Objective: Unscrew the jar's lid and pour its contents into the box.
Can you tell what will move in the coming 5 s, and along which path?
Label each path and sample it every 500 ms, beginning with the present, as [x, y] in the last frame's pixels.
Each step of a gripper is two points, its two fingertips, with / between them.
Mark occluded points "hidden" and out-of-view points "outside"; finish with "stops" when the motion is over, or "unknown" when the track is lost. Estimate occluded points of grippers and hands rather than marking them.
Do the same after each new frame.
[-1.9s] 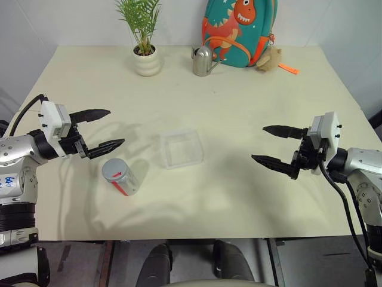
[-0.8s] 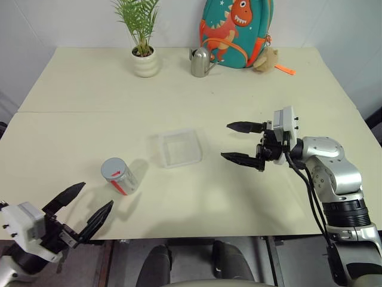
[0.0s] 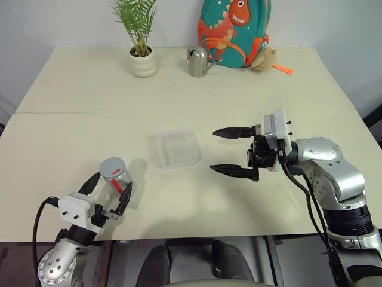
silver jar with red stripe: [119, 178] [116, 180] [121, 179] [116, 177] [130, 133] [163, 136] [163, 135] [162, 135] [160, 133] [158, 131] [163, 132]
grey lid with red arrow: [112, 169] [109, 172] [114, 171] [112, 169] [123, 120] [160, 123] [159, 121] [158, 120] [156, 119] [154, 117] [160, 118]
left gripper: [100, 172]/[131, 182] [98, 178]/[132, 181] [103, 166]/[136, 169] [104, 168]/[127, 167] [130, 124]/[147, 136] [164, 127]/[178, 142] [163, 126]/[177, 141] [162, 125]/[176, 141] [163, 125]/[173, 142] [163, 124]/[170, 143] [168, 124]/[177, 142]
right gripper: [213, 133]/[209, 166] [212, 133]/[209, 167] [211, 133]/[209, 166] [211, 133]/[208, 166] [198, 103]/[189, 137] [165, 95]/[152, 127] [158, 102]/[148, 128] [154, 106]/[147, 129] [158, 103]/[154, 133] [163, 99]/[162, 137] [154, 97]/[150, 133]

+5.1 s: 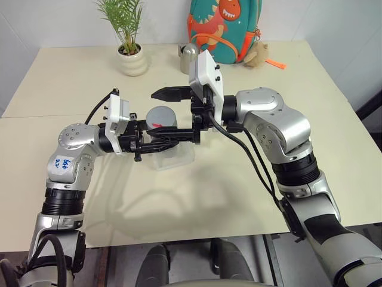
right gripper: [151, 96]/[146, 132] [189, 90]/[184, 123] [174, 93]/[171, 130] [189, 89]/[184, 123] [204, 86]/[197, 115] [193, 89]/[187, 119] [156, 96]/[152, 129] [159, 97]/[153, 129] [169, 103]/[164, 133] [164, 105]/[160, 132] [158, 107]/[155, 129]

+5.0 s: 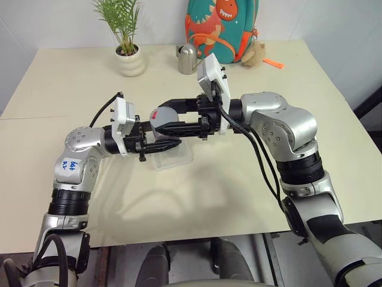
silver jar with red stripe: [167, 133] [165, 136] [163, 127] [154, 108] [148, 95] [153, 91] [154, 94] [124, 89] [106, 109] [104, 122] [101, 124]
grey lid with red arrow: [164, 119] [212, 105] [244, 141] [240, 147] [239, 148] [239, 148] hidden [240, 148] stops
brown capsule: hidden hidden hidden hidden hidden hidden [180, 144] [182, 151] [183, 154] stops
brown capsule: hidden hidden hidden hidden hidden hidden [186, 145] [184, 155] [183, 160] stops
brown capsule: hidden hidden hidden hidden hidden hidden [183, 147] [177, 158] [178, 161] stops
left gripper: [171, 124]/[181, 141] [170, 126]/[180, 143] [168, 118]/[178, 135] [160, 100]/[168, 115] [153, 90]/[160, 95] [158, 90]/[165, 84] [160, 94]/[169, 95] [120, 87]/[138, 90] [97, 104]/[119, 106] [95, 118]/[118, 122] [88, 131]/[112, 142]
right gripper: [158, 107]/[155, 129] [208, 96]/[201, 111] [244, 133]/[235, 142] [248, 124]/[238, 145] [245, 121]/[233, 146] [242, 122]/[228, 145] [237, 122]/[224, 144] [234, 126]/[223, 149] [226, 129]/[216, 154] [218, 129]/[209, 155] [218, 132]/[209, 159]

